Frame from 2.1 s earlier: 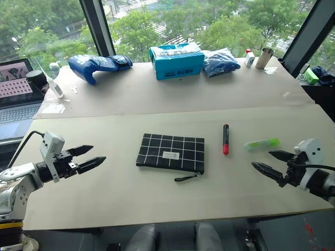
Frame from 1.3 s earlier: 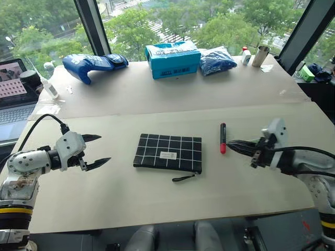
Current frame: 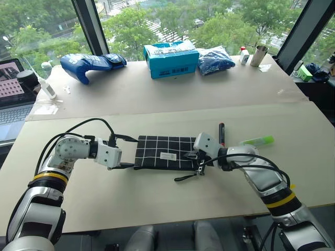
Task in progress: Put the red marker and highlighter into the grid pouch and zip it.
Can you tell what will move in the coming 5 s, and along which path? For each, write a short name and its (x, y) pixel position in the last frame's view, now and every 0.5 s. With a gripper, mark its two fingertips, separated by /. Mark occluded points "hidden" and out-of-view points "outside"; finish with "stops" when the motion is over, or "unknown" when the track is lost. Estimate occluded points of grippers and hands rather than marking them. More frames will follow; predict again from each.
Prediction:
black grid pouch: (170, 154) (170, 154) (168, 154) (169, 153) (169, 153) (169, 150) (168, 137) (169, 128) (167, 125) stops
left gripper: (139, 141)/(136, 165) (139, 140)/(136, 163) (137, 141)/(132, 164) (150, 141)/(144, 164) (143, 153)/(143, 159) (143, 153)/(143, 156) (142, 144)/(142, 146) (145, 138)/(145, 140) (144, 136)/(144, 138) stops
right gripper: (184, 156)/(186, 154) (184, 156)/(186, 155) (184, 157)/(186, 155) (185, 157)/(187, 156) (185, 157)/(187, 156) (189, 150)/(194, 147) (205, 126)/(219, 117) (206, 129)/(219, 121) (201, 137)/(213, 128) (189, 145)/(201, 135) (189, 137)/(198, 130)

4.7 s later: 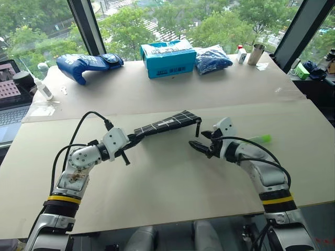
black grid pouch: (169, 124) (169, 124) (170, 124) (167, 123) (164, 121) (161, 123) (164, 121) (167, 119) stops
right gripper: (188, 142)/(200, 132) (189, 134)/(196, 129) (190, 133)/(193, 132) (181, 130)/(184, 129) (173, 127)/(175, 126) (156, 135)/(159, 133) (161, 132)/(164, 131) (153, 132)/(155, 131) (164, 136)/(172, 128) (202, 132)/(216, 122) (251, 129)/(271, 120)

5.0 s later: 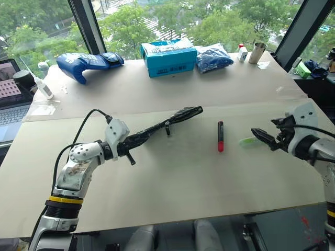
green highlighter: (256, 140) (258, 140) (255, 140) (253, 139) (250, 134) (245, 127) (240, 120) (221, 117) (205, 116) (189, 115) (195, 116)
right gripper: (251, 129)/(271, 120) (253, 136)/(273, 127) (252, 141)/(261, 127) (251, 146)/(250, 127) (246, 141)/(247, 125) (240, 132)/(242, 119) (234, 122)/(238, 113) (216, 120)/(219, 110) (201, 120)/(203, 110) (187, 121)/(187, 110) (190, 121)/(190, 110)

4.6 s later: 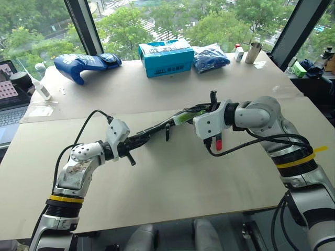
black grid pouch: (169, 123) (168, 123) (168, 124) (168, 124) (167, 124) (165, 125) (163, 127) (164, 124) (165, 119) (168, 121) (170, 121)
green highlighter: (189, 116) (196, 116) (203, 116) (207, 117) (204, 117) hidden hidden hidden hidden hidden hidden
left gripper: (150, 135)/(150, 138) (151, 137)/(151, 139) (153, 139)/(153, 141) (153, 139)/(153, 141) (153, 140)/(153, 142) (153, 142)/(153, 144) (153, 144)/(153, 146) (152, 140)/(152, 142) (151, 134)/(151, 136) stops
right gripper: (186, 121)/(186, 110) (191, 121)/(191, 110) (197, 120)/(197, 111) (200, 120)/(200, 111) (193, 121)/(193, 113) (180, 127)/(180, 119) (167, 133)/(167, 125) (180, 131)/(178, 114) (210, 124)/(221, 108) (213, 132)/(227, 121) (217, 136)/(223, 132)

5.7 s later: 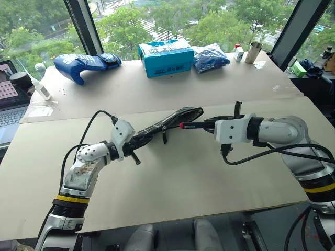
black grid pouch: (171, 121) (169, 121) (168, 125) (170, 124) (172, 122) (174, 123) (177, 125) (180, 128) (182, 129) (186, 132) (186, 137)
red and black marker: (202, 125) (197, 120) hidden hidden hidden hidden hidden hidden hidden hidden hidden
left gripper: (153, 134)/(153, 136) (153, 136)/(153, 138) (153, 137)/(153, 139) (154, 136)/(154, 138) (155, 135)/(155, 137) (157, 135)/(157, 137) (158, 137)/(158, 139) (159, 139)/(159, 141) (160, 139)/(160, 141) (164, 141)/(164, 143) (143, 144)/(149, 162)
right gripper: (204, 128)/(204, 122) (197, 121)/(197, 116) (172, 129)/(170, 122) (186, 134)/(189, 122) (183, 138)/(189, 125) (164, 141)/(170, 132) (189, 135)/(193, 130) (214, 130)/(216, 128) (209, 148)/(218, 132) (255, 168)/(267, 155) (250, 165)/(262, 153)

